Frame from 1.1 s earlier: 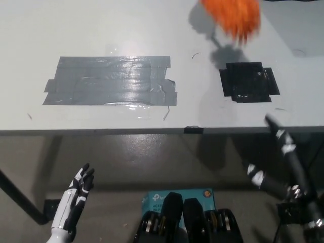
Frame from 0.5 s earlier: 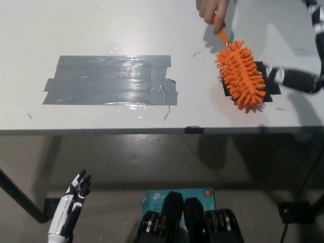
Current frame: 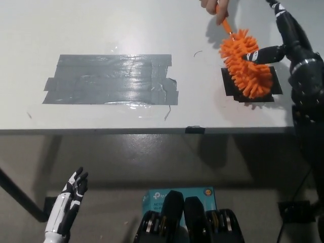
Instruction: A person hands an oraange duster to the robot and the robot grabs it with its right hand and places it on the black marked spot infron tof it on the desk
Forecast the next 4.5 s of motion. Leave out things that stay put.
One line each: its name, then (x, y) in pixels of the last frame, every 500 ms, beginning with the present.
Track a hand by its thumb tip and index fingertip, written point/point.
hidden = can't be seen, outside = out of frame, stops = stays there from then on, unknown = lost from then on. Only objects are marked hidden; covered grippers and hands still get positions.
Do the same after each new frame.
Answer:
orange duster: (245, 58) (250, 52) (245, 58) (250, 46) (263, 27) (270, 50) (267, 75) (263, 82) stops
left robot hand: (86, 180)/(82, 168) (85, 178)/(81, 165) (85, 177)/(80, 164) (85, 178)/(80, 165) (86, 182)/(79, 165) (86, 182)/(76, 164) (87, 184)/(76, 164) (90, 182)/(78, 160) (92, 162)/(83, 145) (90, 156)/(89, 145)
right robot hand: (244, 57)/(267, 0) (234, 76)/(252, 43) (235, 77)/(245, 55) (244, 64)/(252, 43) (256, 46)/(267, 22) (264, 66)/(275, 47) (253, 70)/(264, 41) (240, 47)/(261, 5) (255, 43)/(292, 5) (251, 113)/(274, 26)
human hand: (226, 15)/(219, 24) (235, 8)/(227, 17) (231, 13)/(223, 24) outside outside outside outside outside outside outside

